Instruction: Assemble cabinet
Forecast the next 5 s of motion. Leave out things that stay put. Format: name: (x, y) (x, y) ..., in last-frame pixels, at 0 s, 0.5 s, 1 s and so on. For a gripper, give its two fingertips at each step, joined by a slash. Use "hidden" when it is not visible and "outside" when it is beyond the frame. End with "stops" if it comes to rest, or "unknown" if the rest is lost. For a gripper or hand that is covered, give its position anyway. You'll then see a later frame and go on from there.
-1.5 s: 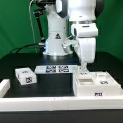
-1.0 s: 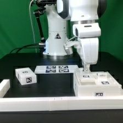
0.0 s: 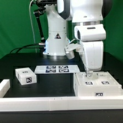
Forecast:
gripper: (89, 77)/(89, 77) (86, 76)/(82, 72) (82, 65)/(77, 61) (81, 62)/(78, 59) (81, 62)/(79, 59) (78, 63)/(88, 59) (76, 63)/(92, 59) (80, 64)/(102, 61) (81, 68)/(103, 66) (79, 72)/(101, 70) (76, 80)/(98, 78)

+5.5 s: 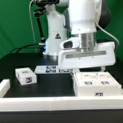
white cabinet door: (87, 79) (87, 79) (87, 79) (87, 79) (85, 78) (85, 76) (85, 74) (84, 72) (84, 71) (84, 71) (85, 71)
white cabinet body: (96, 85) (96, 85) (96, 85) (96, 85) (95, 84) (94, 83) (93, 80) (93, 77) (93, 76) (93, 75) (94, 74)
gripper: (77, 81)/(99, 78) (80, 83)/(101, 81) (81, 84)/(103, 82) (82, 84)/(97, 82) (89, 83)/(90, 83) (89, 83)/(89, 83) (88, 71)/(88, 71) (88, 67)/(88, 67) (87, 62)/(87, 62) (89, 58)/(89, 58) (89, 54)/(89, 54)

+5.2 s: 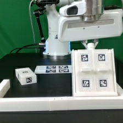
white cabinet door: (85, 70) (89, 77) (90, 81) stops
white cabinet body: (94, 73) (97, 76) (99, 78) stops
white cabinet top block: (26, 76) (26, 76) (26, 76) (26, 76) (26, 76) (26, 76) (26, 76) (26, 76) (26, 76) (26, 76) (30, 73)
gripper: (90, 52)/(90, 52) (92, 51)/(92, 51) (91, 49)/(92, 49) (80, 54)/(97, 52) (51, 61)/(72, 58) (44, 62)/(65, 58) (35, 65)/(55, 61) (19, 71)/(38, 67) (16, 75)/(35, 71) (16, 78)/(35, 73) (19, 77)/(32, 74)

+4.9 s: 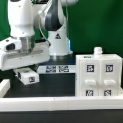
white cabinet top block: (27, 76) (39, 64) (53, 52) (64, 45) (75, 40) (83, 38) (89, 39) (96, 40) (98, 43) (100, 47) (101, 49)
gripper: (19, 77)/(32, 74) (28, 69)/(41, 66) (44, 52)/(58, 50) (55, 46)/(70, 44) (62, 42)/(77, 40) (76, 36)/(93, 34) (77, 37)/(93, 34) (85, 41)/(102, 38) (88, 44)/(105, 41) (89, 48)/(106, 45) (90, 50)/(107, 47)

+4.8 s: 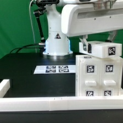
gripper: (90, 50)/(107, 47) (90, 50)/(107, 47) (90, 50)/(107, 47) (89, 50)/(109, 48) (90, 48)/(110, 49) (92, 48)/(110, 50) (93, 48)/(108, 50) (96, 48)/(105, 51) (96, 47)/(108, 51) (98, 37)/(114, 38) (98, 40)/(122, 39)

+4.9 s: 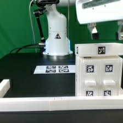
gripper: (97, 40)/(119, 40) (97, 40)/outside (95, 41)/outside (96, 43)/(120, 38) (101, 44)/(113, 41) (101, 45)/(102, 42) (101, 46)/(94, 44) (99, 49)/(95, 47) (99, 48)/(96, 47) (95, 49)/(99, 47) (90, 48)/(104, 47)

